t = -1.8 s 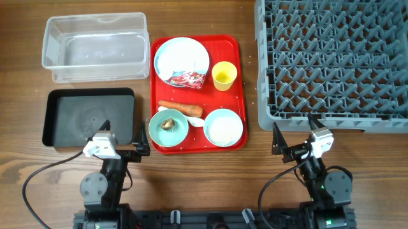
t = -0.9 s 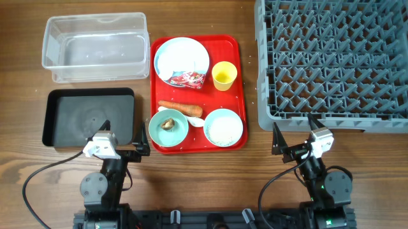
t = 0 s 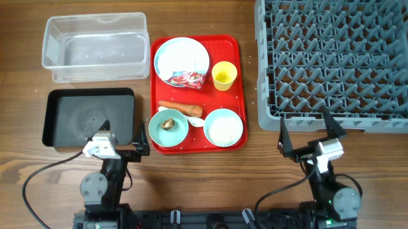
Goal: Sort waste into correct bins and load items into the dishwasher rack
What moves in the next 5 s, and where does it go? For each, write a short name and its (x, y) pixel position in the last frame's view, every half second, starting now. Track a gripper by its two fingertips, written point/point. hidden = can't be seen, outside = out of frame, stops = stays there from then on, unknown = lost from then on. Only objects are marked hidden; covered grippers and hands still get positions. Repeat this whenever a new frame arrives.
green bowl: (168, 128) (168, 128) (168, 128) (168, 128) (168, 129) (168, 129) (146, 120) (109, 104) (145, 113) (169, 125) (170, 131)
brown food scrap: (168, 124) (168, 124) (168, 124) (168, 124) hidden hidden hidden (95, 108) (91, 115) (89, 119) (89, 119)
robot's left gripper: (109, 121)/(141, 121) (103, 110)/(140, 120) (102, 99)/(138, 107) (115, 85)/(150, 83) (167, 113)/(191, 113) (182, 132)/(188, 133) (181, 107)/(181, 107) (96, 91)/(96, 91) (97, 80)/(97, 80) (185, 123)/(188, 123) (118, 87)/(143, 73)
robot's right gripper: (283, 118)/(322, 107) (297, 125)/(345, 115) (296, 109)/(345, 94) (257, 71)/(286, 50) (248, 69)/(273, 63) (250, 70)/(276, 67) (250, 70)/(276, 67) (251, 70)/(277, 67) (251, 70)/(277, 67) (251, 68)/(277, 67) (206, 96)/(229, 91)

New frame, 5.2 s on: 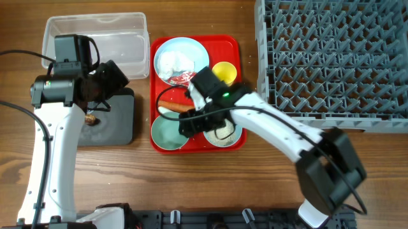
green bowl: (170, 132) (170, 132) (210, 82) (282, 8) (308, 6) (294, 6) (298, 5) (299, 7) (298, 8) (295, 10) (301, 8)
robot's right gripper: (181, 131)/(203, 125) (186, 132)/(193, 132) (200, 101)/(200, 101) outside (318, 5)/(318, 5) (301, 14)/(307, 13) (280, 26)/(300, 22) (304, 1)/(337, 7) (306, 11)/(314, 18) (307, 17)/(307, 17) (312, 2)/(312, 2)

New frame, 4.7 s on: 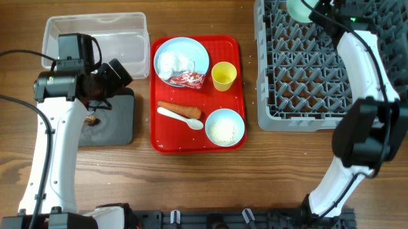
green bowl: (302, 7) (300, 8) (299, 10) (290, 17) (281, 30) (277, 34) stops
robot's left gripper: (98, 98)/(125, 77) (98, 98)/(125, 77) (98, 98)/(125, 77) (98, 98)/(125, 77) (98, 98)/(125, 77) (98, 98)/(125, 77) (98, 98)/(125, 77) (98, 96)/(125, 75) (168, 78)/(197, 71) (225, 129)/(242, 143) (232, 139)/(235, 142)
robot's right gripper: (325, 10)/(325, 10) (316, 9)/(316, 9) (316, 5)/(317, 5) (298, 13)/(300, 13) (276, 23)/(298, 11) (246, 31)/(268, 18) (216, 71)/(240, 60) (250, 61)/(270, 58) (283, 58)/(305, 58) stops

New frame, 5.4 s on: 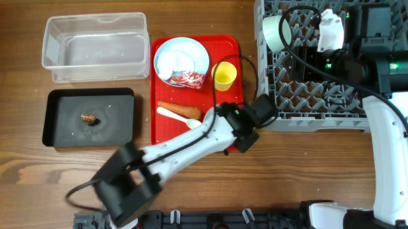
light blue bowl: (222, 124) (149, 95) (115, 112) (110, 105) (106, 101) (102, 103) (156, 100) hidden (221, 121) stops
white rice: hidden (147, 99) (109, 120) (104, 128) (106, 125) (106, 125) (106, 125) (106, 125) (106, 125) hidden (106, 125)
white plastic spoon: (182, 118) (182, 118) (182, 118) (182, 118) (182, 118) (182, 118) (182, 118) (182, 118) (176, 121) stops
robot's left gripper: (238, 133)/(238, 133) (163, 90)/(164, 90) (116, 103)/(116, 103) (100, 96)/(100, 96) (98, 95)/(98, 95) (90, 96)/(90, 96) (138, 93)/(138, 93) (226, 128)/(226, 128) (220, 120)/(239, 133) (148, 93)/(176, 84) (138, 96)/(166, 84)
robot's right gripper: (284, 62)/(307, 62) (284, 62)/(308, 62) (284, 63)/(308, 63) (284, 64)/(308, 64) (284, 64)/(308, 65) (284, 64)/(308, 64) (284, 63)/(308, 63) (280, 64)/(303, 64) (279, 64)/(303, 65) (242, 81)/(263, 78) (233, 110)/(244, 109)

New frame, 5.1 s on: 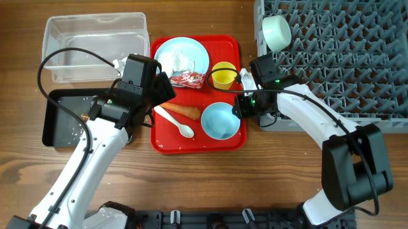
light blue bowl: (221, 121) (220, 121) (233, 108) (274, 66) (315, 31) (300, 49) (297, 51) (290, 64) (285, 71) (282, 71) hidden
robot's right gripper: (234, 112)/(243, 111) (233, 116)/(238, 115) (236, 117)/(236, 117) (307, 67)/(307, 67) (325, 33)/(325, 33) (299, 44)/(299, 44) (308, 45)/(308, 45) (298, 55)/(299, 54) (280, 63)/(301, 48) (252, 68)/(279, 54) (238, 59)/(273, 44)

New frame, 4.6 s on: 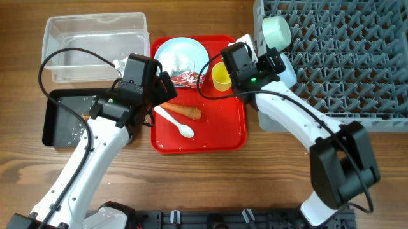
yellow cup: (224, 76) (224, 76) (224, 76) (224, 76) (224, 76) (224, 76) (224, 76) (224, 76) (224, 76) (226, 77) (216, 66)
robot's left gripper: (137, 96)/(167, 83) (137, 96)/(167, 83) (137, 96)/(167, 83) (137, 96)/(168, 83) (137, 96)/(167, 83) (137, 96)/(167, 83) (137, 98)/(168, 85) (153, 85)/(180, 74) (184, 64)/(211, 61) (211, 74)/(223, 75) (206, 74)/(206, 74)
robot's right gripper: (251, 68)/(278, 54) (234, 68)/(267, 51) (220, 81)/(252, 67) (219, 78)/(252, 68) (215, 80)/(246, 71) (210, 71)/(237, 65) (213, 72)/(235, 71) (223, 69)/(245, 72) (257, 58)/(281, 61) (261, 65)/(286, 68) (259, 65)/(285, 67)

